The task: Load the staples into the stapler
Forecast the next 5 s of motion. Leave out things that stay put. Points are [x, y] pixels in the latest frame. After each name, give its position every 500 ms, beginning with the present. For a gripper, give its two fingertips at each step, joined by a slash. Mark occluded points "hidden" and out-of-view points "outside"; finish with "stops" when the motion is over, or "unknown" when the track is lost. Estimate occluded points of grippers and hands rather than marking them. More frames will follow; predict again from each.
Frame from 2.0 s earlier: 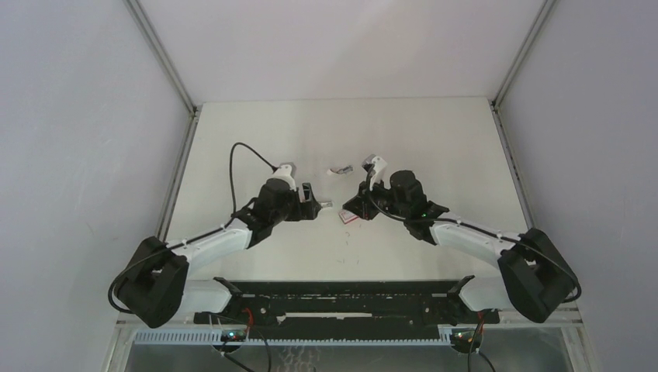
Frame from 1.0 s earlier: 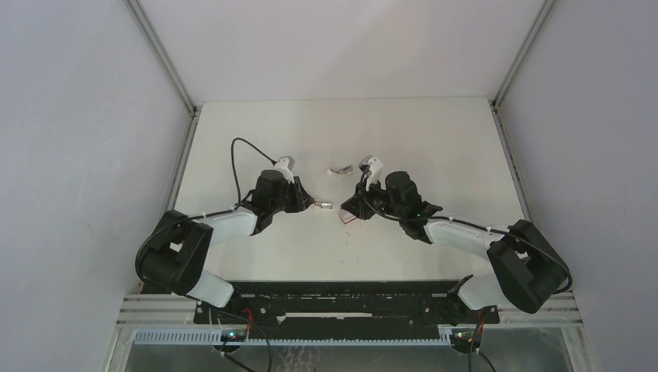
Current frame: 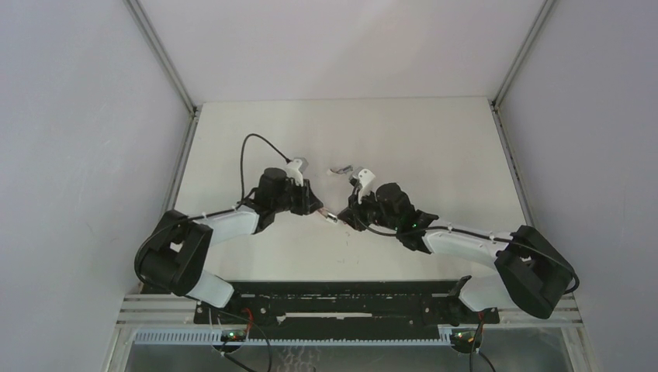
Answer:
pink mini stapler: [327, 214] [333, 229] stops
robot's left gripper: [319, 204]/[322, 205] [328, 218]/[331, 220] stops
robot's right gripper: [339, 215]/[340, 214] [336, 227]/[338, 225] [335, 227]/[337, 225] [334, 227]/[335, 225] [333, 227]/[334, 225] [332, 229]/[333, 227] [333, 228]/[335, 227] [334, 230]/[336, 228] [332, 233]/[339, 224] [329, 218]/[338, 211] [336, 228]/[345, 221]

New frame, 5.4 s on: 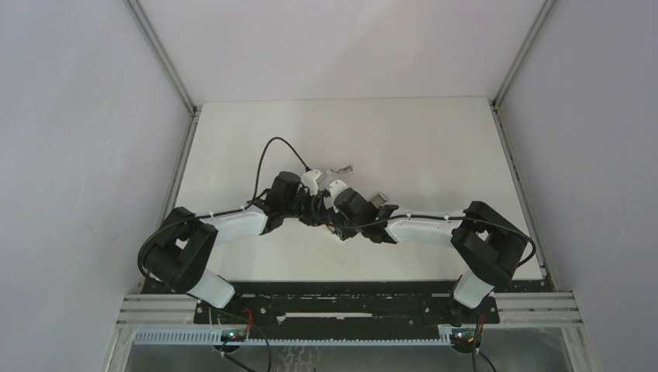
pink mini stapler: [333, 229] [333, 229] [333, 229] [333, 229] [332, 228] [332, 228] [331, 227] [331, 227] [331, 227] [322, 224] [308, 220]
robot's left gripper: [329, 218]/[332, 219] [329, 218]/[332, 219] [329, 218]/[332, 219] [329, 218]/[332, 219] [329, 218]/[332, 219] [329, 218]/[332, 219] [329, 218]/[332, 219] [329, 217]/[332, 219] [329, 218]/[332, 219] [328, 217]/[331, 218] [302, 215]/[306, 215]
robot's right gripper: [337, 228]/[346, 222] [339, 229]/[347, 223] [341, 230]/[349, 224] [341, 231]/[350, 224] [337, 233]/[345, 226] [339, 233]/[344, 229] [339, 233]/[342, 231] [336, 230]/[338, 228] [336, 231]/[340, 227] [335, 225]/[343, 219] [355, 221]/[364, 216]

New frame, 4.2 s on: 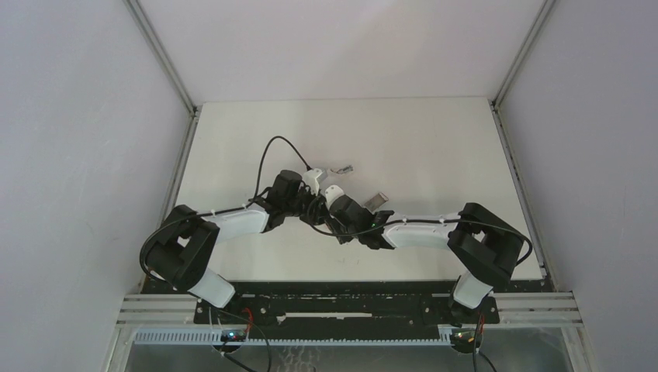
pink mini stapler: [331, 227] [316, 223] [304, 219] [302, 221] [300, 224] [301, 225] [305, 226] stops
robot's left gripper: [329, 218]/[332, 219] [316, 217]/[319, 218] [294, 214]/[298, 214] [287, 222]/[291, 222] [287, 218]/[292, 219] [291, 216]/[296, 217] [296, 218]/[302, 219] [300, 219]/[314, 224] [310, 214]/[329, 221] [311, 218]/[326, 224] [305, 221]/[320, 226]
robot's right gripper: [335, 231]/[342, 225] [340, 219]/[348, 213] [359, 222]/[367, 218] [360, 221]/[368, 217] [363, 219]/[372, 215] [356, 217]/[364, 214] [357, 218]/[365, 215] [361, 213]/[370, 210] [367, 212]/[378, 208] stops

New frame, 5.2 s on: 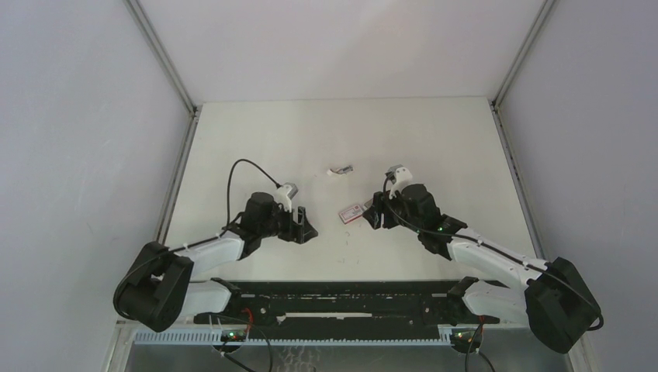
pink mini stapler: [307, 225] [307, 225] [308, 225] [345, 230] [345, 231] [344, 231] [307, 205] [283, 195] [271, 199] stops
robot's left gripper: [301, 227]/[317, 232] [298, 232]/[311, 236] [305, 234]/[309, 236] [339, 237]/[343, 240] [343, 232]/[347, 235] [342, 232]/[346, 235] [326, 223]/[330, 226] [267, 203]/[272, 202] [257, 203]/[276, 201] [298, 177]/[315, 182] [325, 164]/[339, 172]
robot's right gripper: [365, 213]/[379, 208] [367, 212]/[381, 207] [365, 211]/[384, 205] [351, 218]/[368, 221] [340, 225]/[352, 229] [342, 225]/[346, 226] [361, 202]/[380, 204] [376, 205]/[398, 206] [379, 204]/[402, 205] [385, 201]/[408, 200] [385, 203]/[406, 201]

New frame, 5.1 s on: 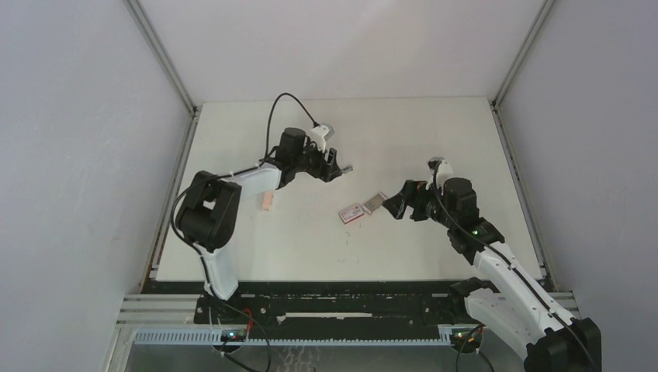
white mini stapler: [340, 170] [340, 170] [337, 179] [328, 204] [321, 227] stops
robot's left gripper: [329, 165]/[342, 173] [331, 170]/[339, 174] [330, 173]/[335, 175] [310, 207]/[315, 209] [309, 228]/[314, 231] [303, 209]/[319, 219] [358, 193]/[367, 199] [370, 197]/[376, 200] [370, 203]/[375, 206] stops
robot's right gripper: [385, 202]/[406, 200] [385, 201]/[406, 200] [387, 200]/[407, 199] [383, 208]/[404, 207] [376, 201]/[392, 201] [388, 189]/[406, 190] [412, 191]/[429, 196] stops

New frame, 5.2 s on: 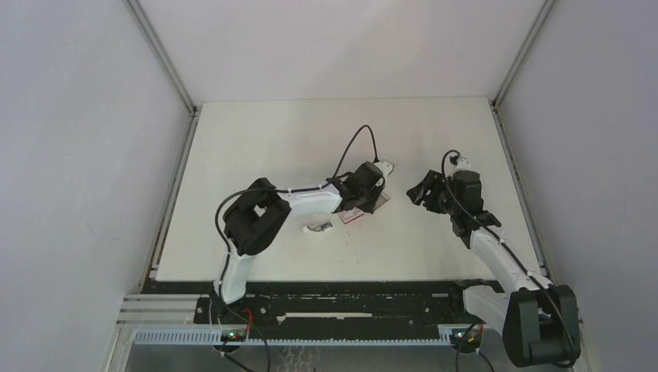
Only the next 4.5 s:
small staple strip: hidden hidden [371, 201] [369, 204] [365, 208] stops
robot's left gripper: [373, 204]/[374, 205] [376, 198]/[378, 199] [370, 198]/[371, 198] [364, 202]/[364, 203] [362, 205]/[362, 206] [363, 207]/[363, 208] [362, 209]/[362, 210] [362, 209]/[362, 210] [360, 205]/[361, 214] [331, 208]/[342, 218]
robot's right gripper: [409, 192]/[424, 197] [413, 186]/[427, 190] [394, 189]/[405, 187] [374, 203]/[377, 192] [365, 207]/[365, 198] [363, 207]/[362, 201] [364, 209]/[363, 202] [363, 209]/[362, 204] [363, 207]/[363, 205] [367, 208]/[367, 206]

